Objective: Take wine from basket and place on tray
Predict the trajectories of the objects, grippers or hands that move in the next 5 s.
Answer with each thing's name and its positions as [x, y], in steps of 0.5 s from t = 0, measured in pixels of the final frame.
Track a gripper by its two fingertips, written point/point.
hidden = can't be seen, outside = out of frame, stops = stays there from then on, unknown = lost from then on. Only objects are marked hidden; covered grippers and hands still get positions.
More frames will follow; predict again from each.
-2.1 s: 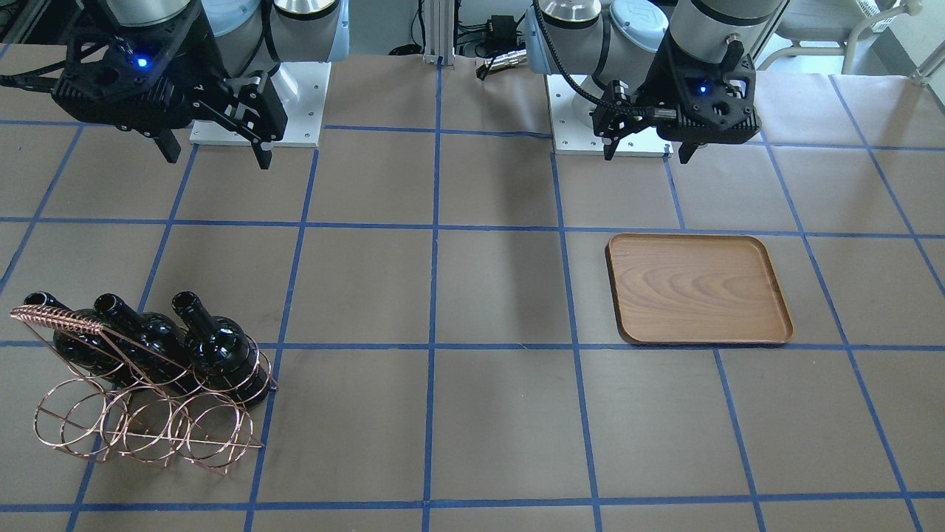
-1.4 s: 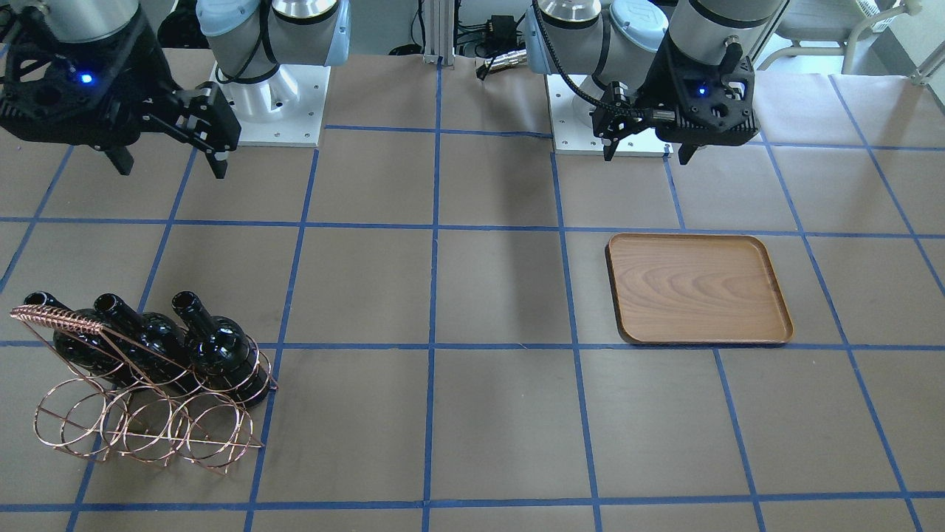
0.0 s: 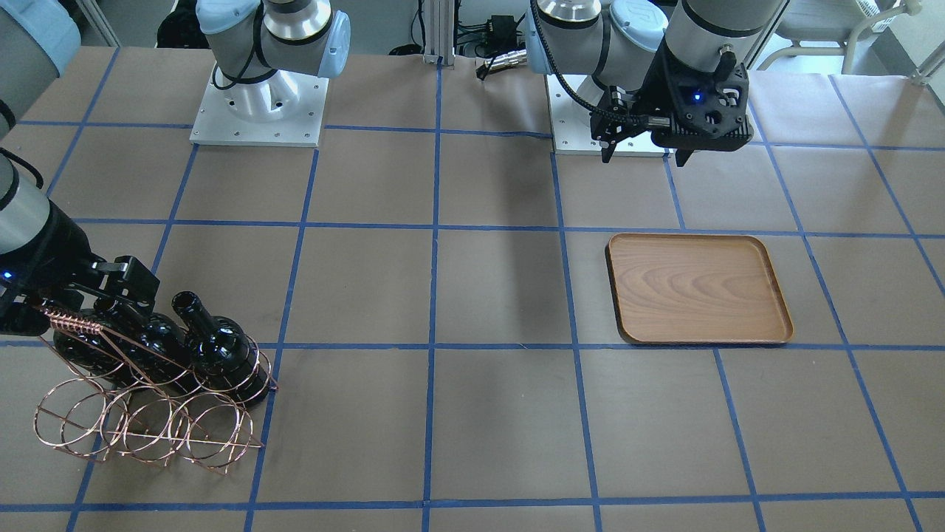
dark wine bottle: [152, 343] [152, 343] [152, 343] [152, 343] [148, 318] [139, 252] [179, 216] [290, 224] [400, 233] [474, 243] [477, 253]
robot's left gripper: [674, 163]/[607, 160] [678, 163]/[610, 161] [678, 163]/[611, 161] [678, 163]/[611, 161] [678, 164]/[611, 162] [679, 164]/[612, 162] [680, 163]/[612, 161] [693, 161]/[624, 158] [703, 161]/[633, 158] [715, 164]/[645, 162] [715, 163]/[645, 161]
robot's right gripper: [149, 311]/[86, 306] [149, 316]/[101, 313] [144, 321]/[107, 318] [147, 319]/[111, 317] [140, 319]/[115, 318] [103, 266]/[73, 264] [157, 116]/[126, 112] [348, 121]/[322, 115] [461, 174]/[438, 168] [488, 209]/[468, 203] [492, 219]/[470, 213]

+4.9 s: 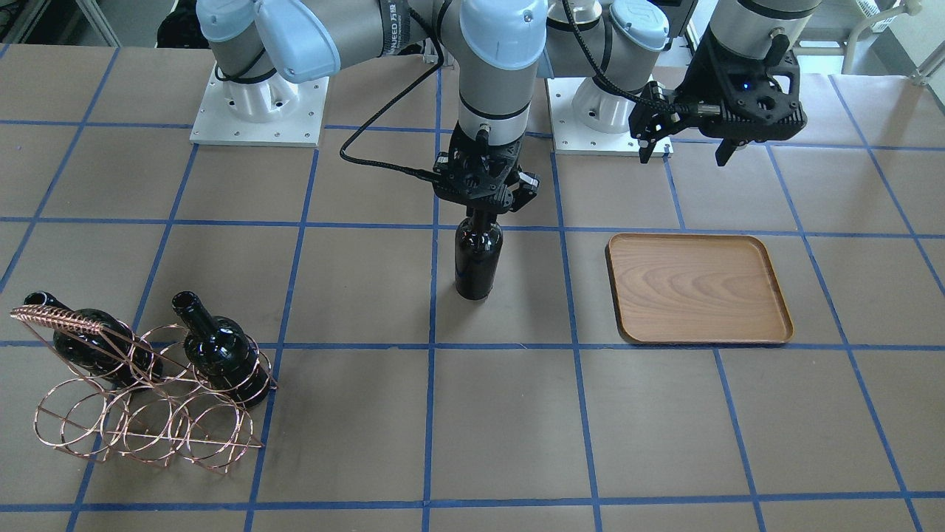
robot's left gripper: [715, 163]/[645, 161] [711, 161]/[642, 159] [688, 167]/[618, 161] [586, 159]/[518, 142] [541, 187]/[477, 166] [522, 231]/[462, 210] [515, 241]/[462, 222] [510, 240]/[465, 224] [504, 237]/[469, 224] [485, 228]/[485, 228] [494, 230]/[476, 224]
robot's right gripper: [490, 218]/[470, 213] [499, 223]/[439, 213] [322, 200]/[243, 208] [247, 169]/[164, 179] [236, 163]/[154, 167] stops

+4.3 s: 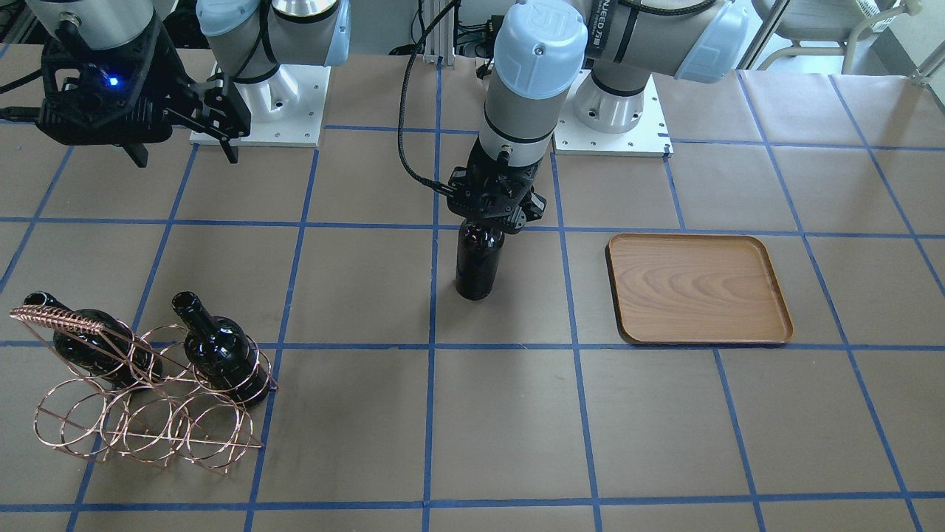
dark wine bottle: [477, 253] [477, 253] [478, 253] [478, 253] [476, 251] [474, 249] [503, 251] [577, 259] [652, 264] [726, 266] [738, 266]
robot's left gripper: [489, 230]/[482, 228] [486, 227]/[484, 227] [510, 233]/[462, 215] [511, 230]/[455, 209] [502, 226]/[455, 207] [496, 222]/[460, 208] [489, 219]/[468, 211] [554, 214]/[531, 207] [721, 220]/[695, 215] [781, 227]/[758, 224] [779, 232]/[758, 229]

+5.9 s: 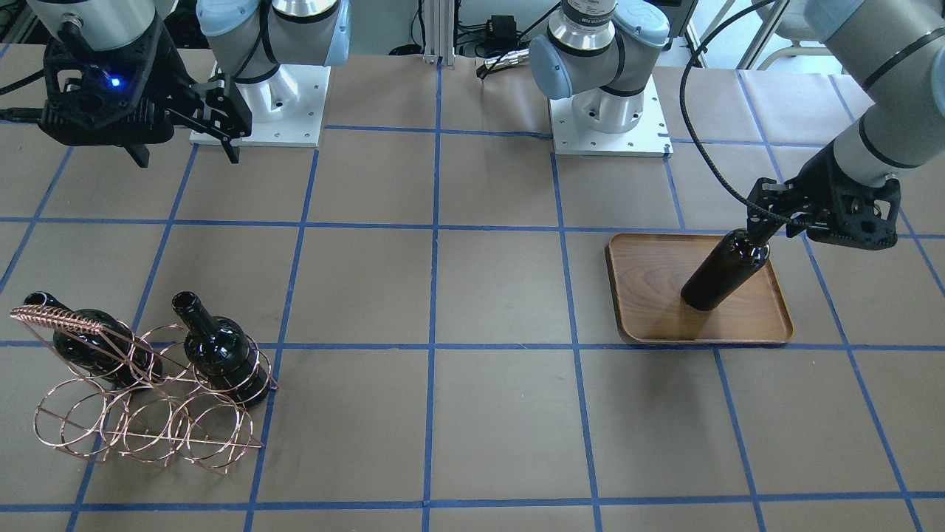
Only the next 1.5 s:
robot's left gripper: [782, 232]/[751, 228] [804, 225]/[741, 219] [764, 195]/[697, 192] [704, 167]/[634, 162]

